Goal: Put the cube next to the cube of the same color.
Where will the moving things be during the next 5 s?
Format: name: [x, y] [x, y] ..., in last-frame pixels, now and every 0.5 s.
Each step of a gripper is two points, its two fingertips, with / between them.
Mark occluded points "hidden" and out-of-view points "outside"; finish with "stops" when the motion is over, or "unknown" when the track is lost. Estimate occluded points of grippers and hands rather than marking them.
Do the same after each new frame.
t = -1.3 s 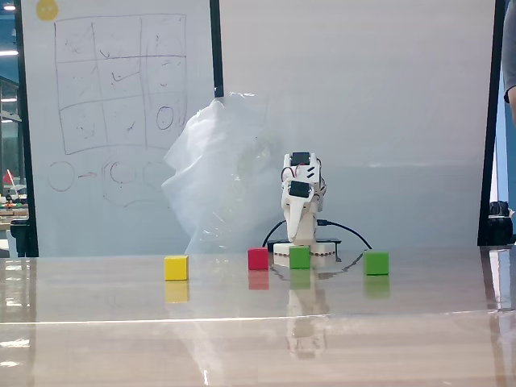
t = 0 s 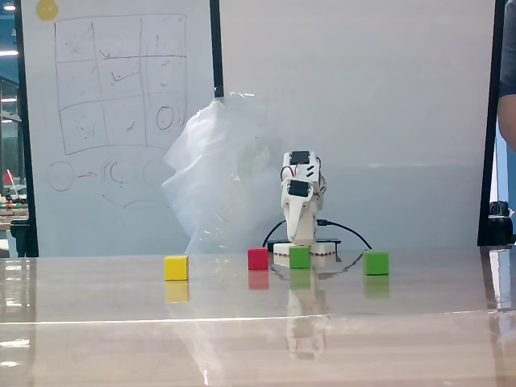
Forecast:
green cube: [299, 257] [299, 257] [299, 257] [299, 257] [300, 257] [300, 231] [323, 203] [340, 209] [343, 232] [346, 254] [347, 261]
white robot gripper: [291, 239]/[293, 241] [299, 238]/[300, 241] [307, 236]/[306, 241] [306, 245]/[306, 248] [296, 260]/[298, 258] [294, 233]/[297, 232] [316, 203]/[318, 204] [334, 209]/[334, 210] [337, 233]/[337, 233] [340, 257]/[340, 255] [344, 264]/[343, 262]

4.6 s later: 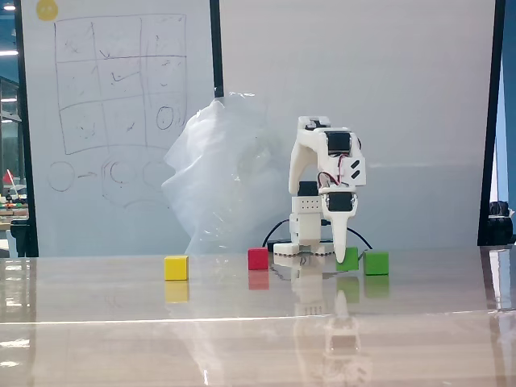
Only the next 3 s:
white robot gripper: [340, 261]/[340, 260] [345, 265]/[343, 262] [345, 255]/[343, 254] [326, 191]/[326, 199] [312, 185]/[312, 191] [307, 219]/[307, 220] [307, 236]/[307, 237]

